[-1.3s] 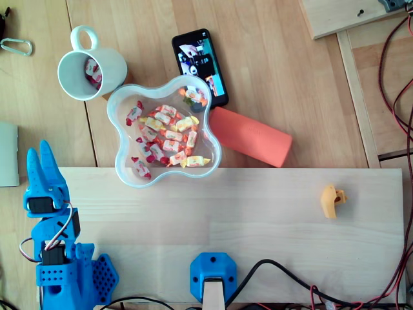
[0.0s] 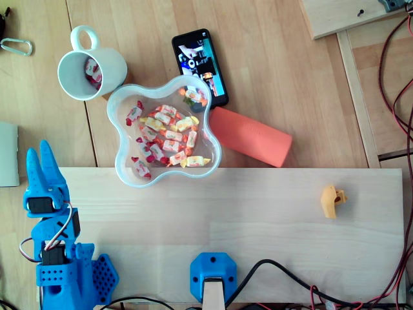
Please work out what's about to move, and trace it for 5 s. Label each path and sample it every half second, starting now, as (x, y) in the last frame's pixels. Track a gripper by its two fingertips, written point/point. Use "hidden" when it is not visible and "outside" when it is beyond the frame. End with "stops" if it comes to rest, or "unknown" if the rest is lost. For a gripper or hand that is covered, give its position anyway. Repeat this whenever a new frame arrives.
gripper: (44, 139)/(34, 145) (45, 139)/(35, 145) (33, 138)/(24, 146) (65, 136)/(69, 130) (105, 165)/(120, 154) (134, 160)/(150, 147) (141, 164)/(157, 150) (140, 170)/(156, 157) (132, 167)/(147, 153) (132, 167)/(147, 153) (132, 170)/(147, 156)

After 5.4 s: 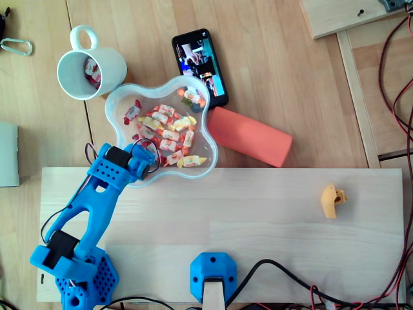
white candy with red wrapper ends: hidden hidden hidden hidden (163, 154) (147, 138) (121, 110) (94, 82) (85, 77) (80, 76) (79, 76)
gripper: (137, 173)/(149, 162) (137, 177)/(146, 169) (137, 177)/(145, 170) (137, 177)/(142, 172) (143, 163)/(148, 158) (162, 151)/(168, 146) (158, 115)/(163, 110) (103, 84)/(106, 78) (71, 81)/(73, 75) (82, 85)/(85, 78) (84, 85)/(87, 78)

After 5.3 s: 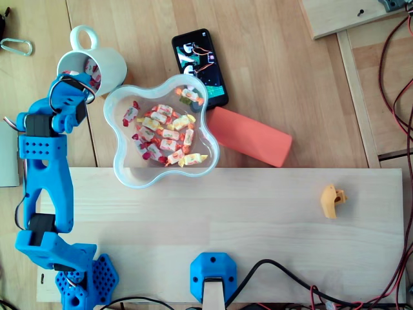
white candy with red wrapper ends: (79, 76) (79, 76) (84, 79) (89, 83) (93, 85) stops
gripper: (84, 85)/(87, 78) (84, 85)/(87, 78) (84, 85)/(87, 77) (84, 84)/(87, 76) (54, 75)/(55, 66) (0, 79)/outside outside outside (24, 146)/(20, 145) (55, 141)/(51, 140) (58, 141)/(55, 140)

